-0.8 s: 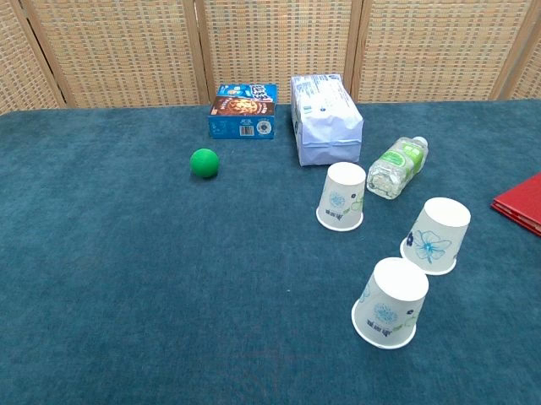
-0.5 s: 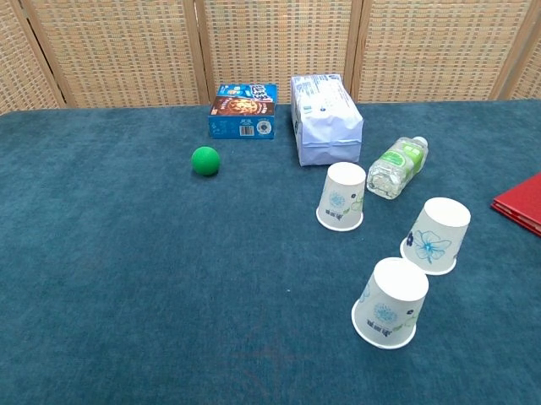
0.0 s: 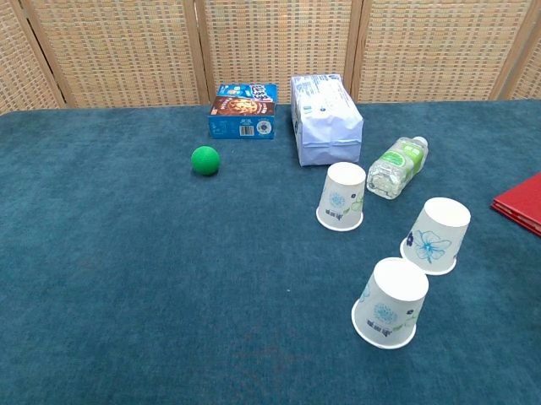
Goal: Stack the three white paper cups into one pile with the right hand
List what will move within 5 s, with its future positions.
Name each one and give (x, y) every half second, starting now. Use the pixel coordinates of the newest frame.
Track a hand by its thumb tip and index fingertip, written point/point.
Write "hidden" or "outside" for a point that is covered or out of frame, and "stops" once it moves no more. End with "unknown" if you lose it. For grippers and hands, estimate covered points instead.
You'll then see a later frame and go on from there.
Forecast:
white paper cup with blue flower: (435, 236) (435, 236) (435, 236) (431, 228) (421, 205) (380, 153) (358, 146) (346, 163) (344, 188) stops
right robot hand: outside (498, 235)/(450, 159) (463, 247)/(425, 188) (453, 233)/(425, 185) (440, 206)/(418, 165) (396, 153)/(375, 113) (369, 145)/(352, 108) (360, 159)/(337, 105) (380, 215)/(325, 129) (410, 296)/(322, 201) (408, 324)/(338, 255)

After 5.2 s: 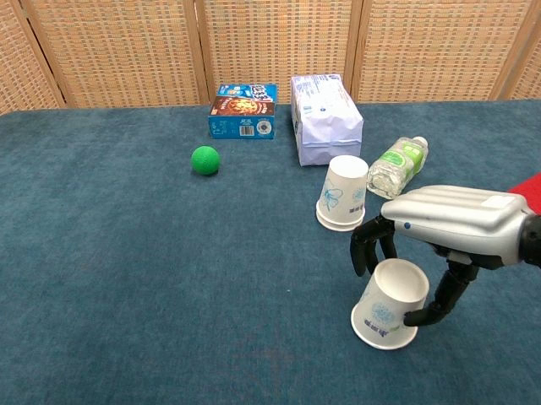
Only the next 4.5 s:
white paper cup with blue and green print: (390, 305) (379, 246) (372, 138) (365, 139) (360, 147) (358, 156) (358, 158) (358, 158) (350, 171) (344, 184)
right robot hand: (404, 320)/(360, 274) (391, 261)/(359, 219) (378, 144)/(363, 108) (369, 144)/(356, 109) (363, 150)/(347, 116) (359, 154)/(325, 81) (387, 167)/(344, 82) (427, 190)/(378, 107) (415, 210)/(362, 131) (406, 197)/(352, 116)

